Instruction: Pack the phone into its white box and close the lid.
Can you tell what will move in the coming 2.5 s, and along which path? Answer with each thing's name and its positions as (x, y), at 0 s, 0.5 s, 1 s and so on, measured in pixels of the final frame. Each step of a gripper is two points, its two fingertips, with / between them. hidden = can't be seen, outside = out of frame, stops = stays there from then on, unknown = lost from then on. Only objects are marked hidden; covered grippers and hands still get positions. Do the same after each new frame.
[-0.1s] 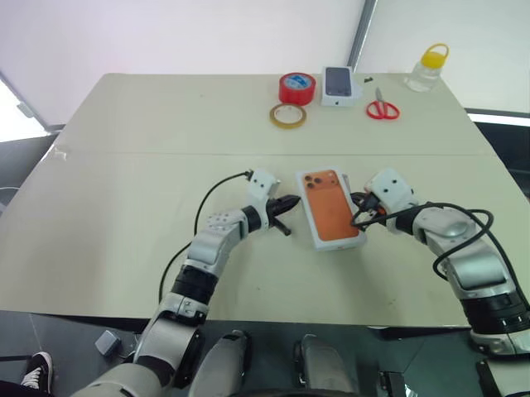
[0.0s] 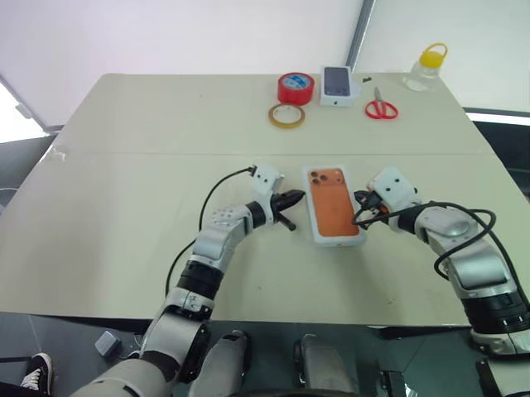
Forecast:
left gripper: (305, 193)/(294, 228) (306, 191)/(296, 225) (307, 189)/(299, 221) (305, 182)/(300, 213) (321, 179)/(313, 212) (316, 198)/(298, 234)
right gripper: (354, 194)/(364, 227) (354, 192)/(361, 225) (354, 191)/(357, 223) (357, 186)/(357, 216) (346, 183)/(352, 214) (337, 206)/(354, 237)

